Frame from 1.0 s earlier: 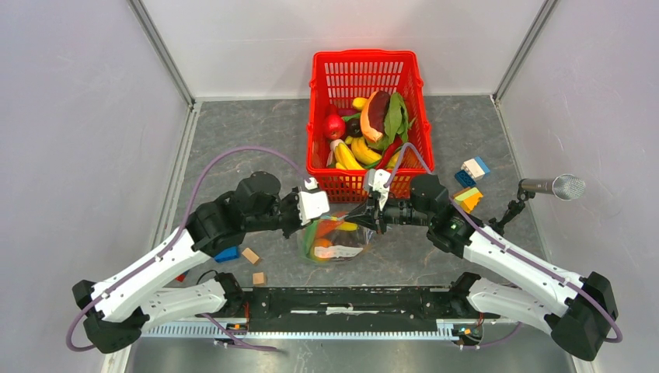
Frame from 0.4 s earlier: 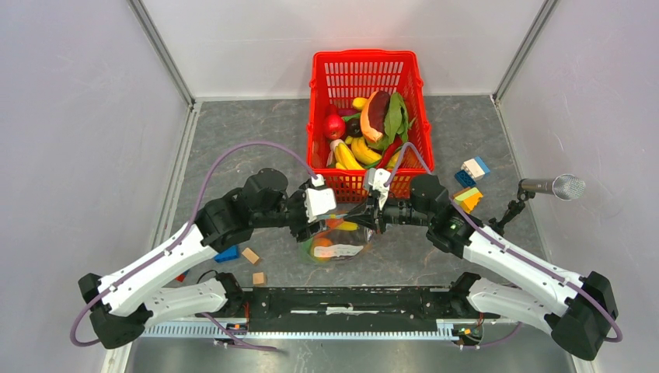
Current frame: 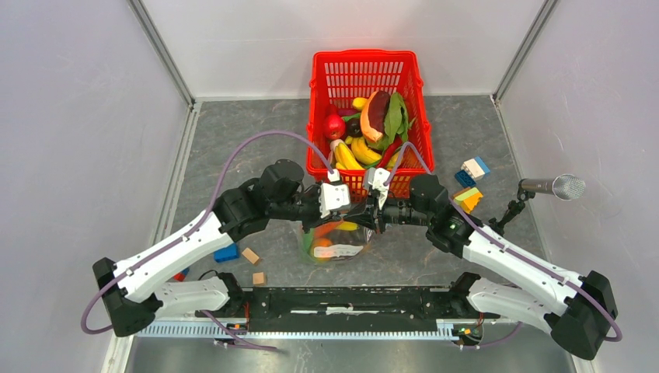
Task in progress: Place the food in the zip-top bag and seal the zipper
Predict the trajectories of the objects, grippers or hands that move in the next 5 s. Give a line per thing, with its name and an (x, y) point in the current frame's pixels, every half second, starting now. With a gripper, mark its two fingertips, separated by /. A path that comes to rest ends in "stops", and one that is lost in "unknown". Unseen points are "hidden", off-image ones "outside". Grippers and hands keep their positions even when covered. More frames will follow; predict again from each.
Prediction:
clear zip-top bag with toy food: (335, 238) (336, 238) (335, 237) (336, 234) (348, 218) (351, 225) (338, 270) (334, 285) (336, 281) (339, 247) (339, 247)
robot's left gripper: (340, 216)/(340, 219) (327, 217)/(327, 217) (306, 218)/(306, 218) (294, 219)/(294, 219) (262, 186)/(285, 216) (260, 172)/(290, 195) (261, 171)/(291, 192) (259, 175)/(290, 190) (248, 174)/(279, 182) (245, 176)/(276, 179) (233, 174)/(262, 168)
robot's right gripper: (344, 217)/(344, 217) (344, 214)/(344, 214) (345, 212)/(345, 212) (343, 213)/(343, 213) (352, 198)/(352, 198) (349, 215)/(349, 214) (350, 245)/(354, 215) (336, 296)/(334, 280) (334, 338)/(332, 322) (322, 292)/(325, 265) (357, 180)/(387, 162)

